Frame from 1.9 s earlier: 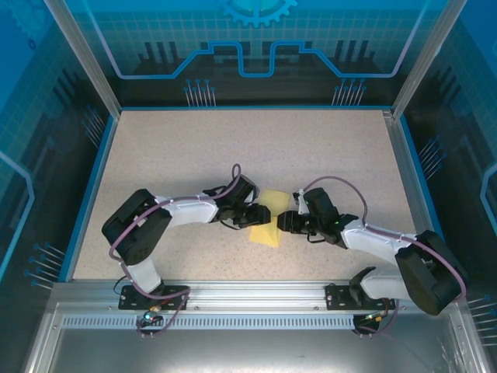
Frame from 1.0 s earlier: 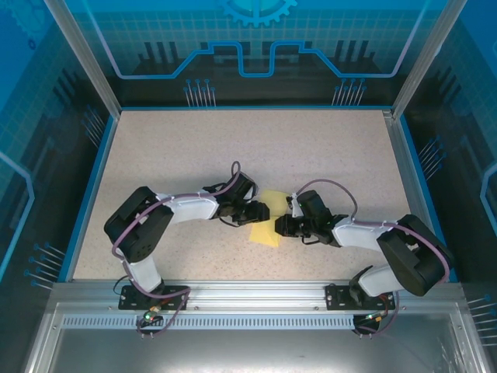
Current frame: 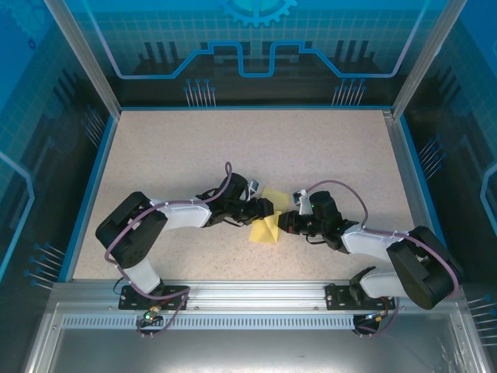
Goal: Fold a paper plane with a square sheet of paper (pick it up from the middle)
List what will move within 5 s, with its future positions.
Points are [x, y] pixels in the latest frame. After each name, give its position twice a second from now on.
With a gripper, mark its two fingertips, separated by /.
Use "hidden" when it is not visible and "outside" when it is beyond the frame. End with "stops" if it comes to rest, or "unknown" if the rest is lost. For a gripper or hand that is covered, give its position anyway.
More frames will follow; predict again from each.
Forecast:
yellow sheet of paper: [269, 216] [269, 214] [270, 212] [273, 205] [275, 202] [273, 202] [272, 203] [275, 201] [281, 198] [271, 210] [256, 220]
robot's left gripper: [264, 217]/[274, 213] [268, 216]/[274, 213] [269, 216]/[270, 215] [272, 204]/[274, 203] [275, 198]/[277, 197] [271, 203]/[273, 201] [270, 203]/[273, 201] [261, 205]/[271, 199] [239, 198]/[254, 190] [214, 189]/[229, 181] [209, 192]/[224, 183]
robot's right gripper: [276, 221]/[276, 221] [276, 221]/[277, 221] [277, 219]/[285, 221] [277, 215]/[287, 222] [277, 204]/[283, 214] [279, 203]/[282, 209] [280, 206]/[281, 209] [283, 210]/[283, 210] [290, 208]/[290, 208] [274, 219]/[274, 219] [249, 239]/[256, 234]

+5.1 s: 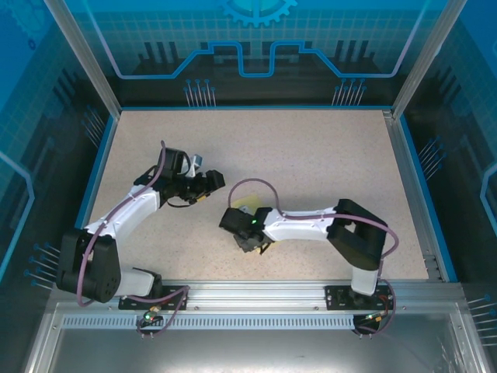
robot's left gripper: [209, 193]/[224, 184] [224, 207]/[238, 201] [240, 223]/[250, 223] [245, 230]/[252, 230] [246, 227]/[251, 227] [245, 224]/[250, 224] [246, 223]/[251, 224] [247, 223]/[252, 224] [247, 223]/[252, 224] [248, 223]/[253, 223] [245, 221]/[250, 221]
robot's right gripper: [247, 241]/[256, 235] [265, 222]/[275, 220] [279, 223]/[289, 223] [281, 228]/[290, 228] [275, 228]/[285, 228] [273, 230]/[283, 231] [272, 234]/[282, 235] [272, 231]/[279, 233] [273, 228]/[275, 228] [264, 224]/[264, 224] [259, 225]/[259, 225]

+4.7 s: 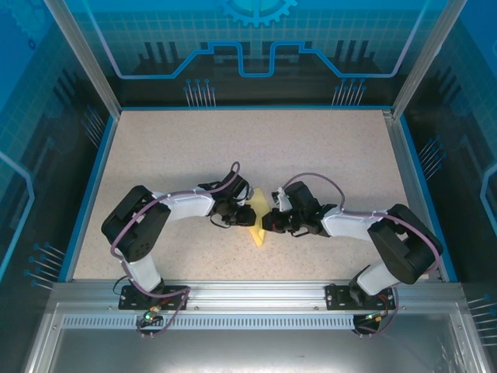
robot's left gripper: [247, 223]/[252, 223] [243, 217]/[248, 216] [243, 213]/[248, 212] [244, 213]/[249, 212] [244, 213]/[249, 212] [245, 213]/[249, 212] [245, 213]/[250, 212] [246, 212]/[250, 212] [244, 210]/[249, 209] [246, 206]/[250, 205] [248, 217]/[250, 216]
robot's right gripper: [261, 225]/[261, 225] [258, 225]/[258, 225] [257, 224]/[257, 224] [255, 223]/[255, 223] [253, 224]/[253, 224] [253, 224]/[253, 225] [253, 225]/[254, 225] [248, 224]/[255, 224] [249, 224]/[254, 225] [253, 225]/[253, 225] [253, 226]/[253, 226]

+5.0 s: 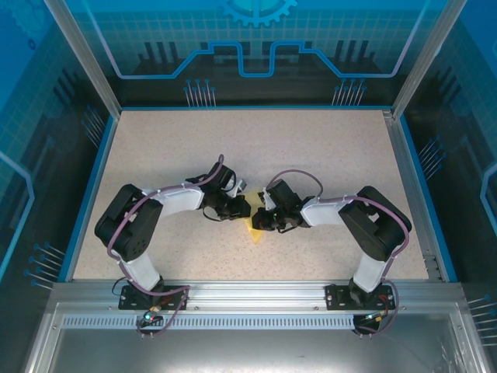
robot's right gripper: [253, 226]/[253, 226] [253, 226]/[253, 226] [253, 226]/[253, 226] [255, 227]/[255, 227] [256, 228]/[256, 228] [258, 229]/[258, 229] [256, 235]/[256, 235] [256, 238]/[256, 238] [253, 235]/[253, 235] [252, 238]/[252, 238] [251, 241]/[251, 241]

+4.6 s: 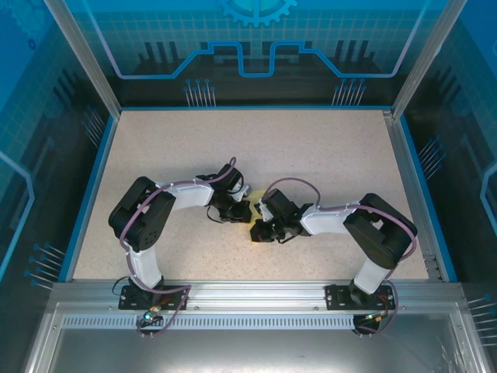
robot's right gripper: [252, 238]/[252, 238] [251, 241]/[251, 241] [250, 244]/[250, 244] [250, 246]/[250, 246] [257, 229]/[257, 229] [262, 224]/[262, 224] [264, 222]/[264, 222] [267, 220]/[267, 220] [271, 217]/[271, 217] [267, 216]/[267, 216] [273, 211]/[273, 211]

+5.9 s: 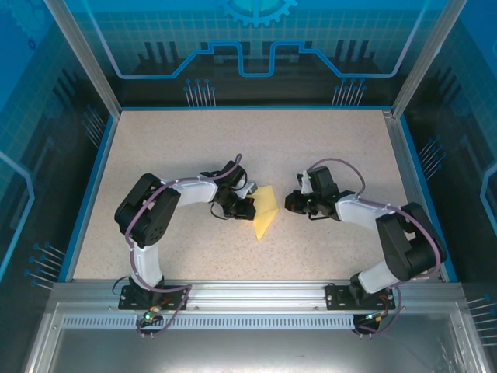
robot's right gripper: [285, 204]/[285, 204] [275, 220]/[280, 221] [267, 218]/[272, 220] [265, 216]/[269, 217] [266, 211]/[270, 213] [265, 210]/[266, 211] [260, 210]/[264, 211] [258, 215]/[263, 216] [263, 219]/[266, 220] [261, 216]/[263, 217] [258, 215]/[261, 215]

